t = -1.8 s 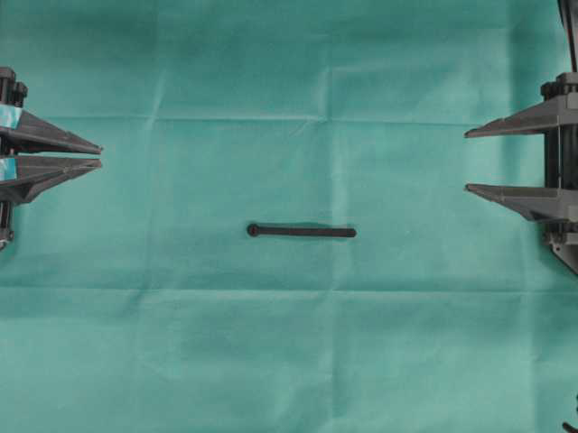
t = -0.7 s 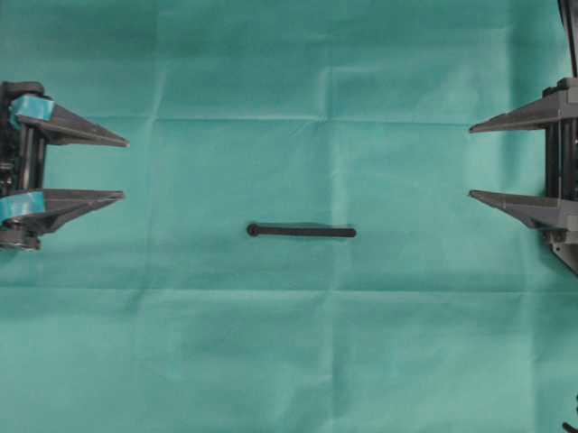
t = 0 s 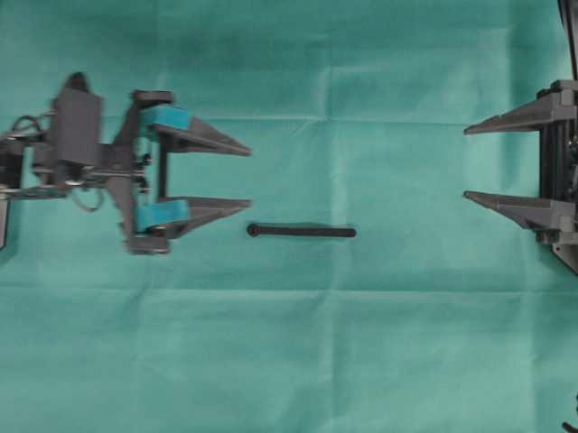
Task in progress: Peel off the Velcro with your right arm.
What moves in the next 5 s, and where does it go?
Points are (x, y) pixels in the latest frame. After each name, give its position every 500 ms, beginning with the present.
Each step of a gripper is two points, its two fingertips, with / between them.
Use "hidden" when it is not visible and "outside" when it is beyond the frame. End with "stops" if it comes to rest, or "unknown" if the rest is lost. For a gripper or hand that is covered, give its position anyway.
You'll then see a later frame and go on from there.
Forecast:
black Velcro strap: (301, 232) (301, 232) (301, 232) (301, 232) (301, 231) (301, 230) (301, 229) (310, 209) (306, 190) (290, 177) (282, 164)
robot's left gripper: (261, 152)/(258, 213) (309, 163)/(309, 222) (303, 183)/(302, 237) (308, 198)/(308, 248) (308, 212)/(309, 256) (304, 217)/(305, 259) (304, 235)/(304, 240) (314, 219)/(314, 226) (295, 196)/(295, 204) (280, 182)/(280, 190) (279, 171)/(279, 179)
robot's right gripper: (475, 197)/(473, 134) (475, 198)/(473, 134) (476, 198)/(473, 134) (475, 198)/(473, 134) (475, 199)/(473, 135) (476, 200)/(473, 137) (476, 200)/(473, 137) (480, 197)/(477, 133) (486, 190)/(485, 117) (450, 190)/(452, 114) (408, 190)/(411, 119)

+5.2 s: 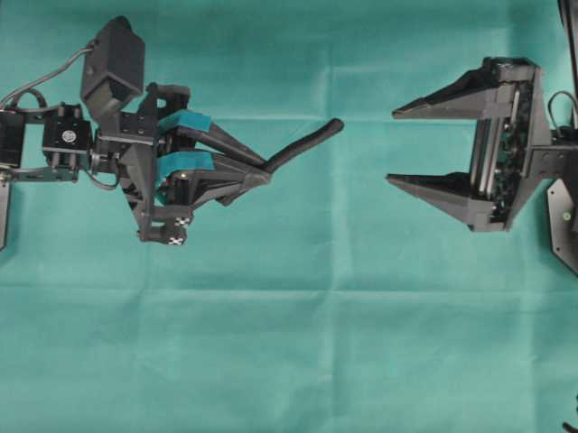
black Velcro strap: (279, 159) (268, 157) (266, 158) (266, 157) (265, 156) (264, 153) stops
robot's left gripper: (273, 167)/(274, 174) (264, 165)/(264, 171) (262, 166)/(263, 172) (262, 166)/(262, 172) (261, 164)/(262, 170) (260, 158)/(261, 164) (258, 157)/(259, 163) (257, 158)/(257, 164) stops
robot's right gripper: (398, 182)/(403, 113) (368, 172)/(374, 104) (346, 174)/(350, 106) (335, 176)/(338, 110) (332, 180)/(334, 114) (330, 179)/(332, 120) (330, 181)/(331, 122) (327, 170)/(328, 136) (325, 169)/(326, 135) (325, 159)/(327, 125) (326, 148)/(328, 113)

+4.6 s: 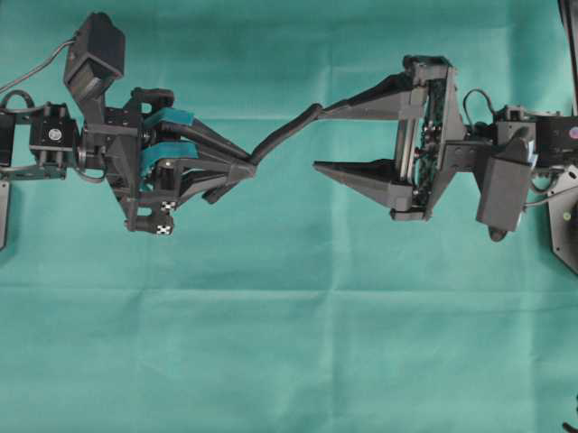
robot's right gripper: (325, 155)/(327, 121) (326, 147)/(329, 112) (322, 149)/(325, 114) (329, 148)/(332, 113) (328, 149)/(331, 114) (325, 151)/(327, 116) (320, 153)/(322, 119) (320, 147)/(322, 122) (321, 134)/(321, 133) (321, 133)/(321, 132) (309, 151)/(309, 150)

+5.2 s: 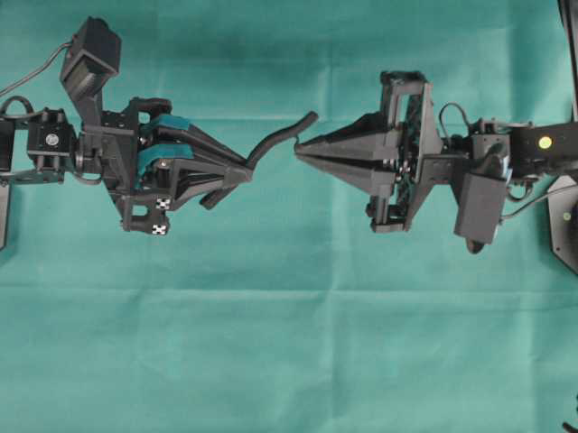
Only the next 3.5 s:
black Velcro strap: (258, 154) (260, 156) (262, 157) (260, 160) (260, 163) (261, 155) (261, 146) (262, 137)
robot's left gripper: (253, 163)/(254, 168) (252, 162)/(253, 167) (253, 159)/(253, 164) (253, 156)/(253, 162) (252, 154)/(252, 159) (252, 150)/(252, 155) (252, 139)/(253, 144) (247, 141)/(247, 145)
robot's right gripper: (306, 160)/(306, 159) (290, 178)/(290, 178) (271, 188)/(271, 188) (257, 211)/(257, 210) (251, 227)/(251, 227) (254, 244)/(254, 243) (263, 280)/(263, 279) (289, 261)/(289, 261)

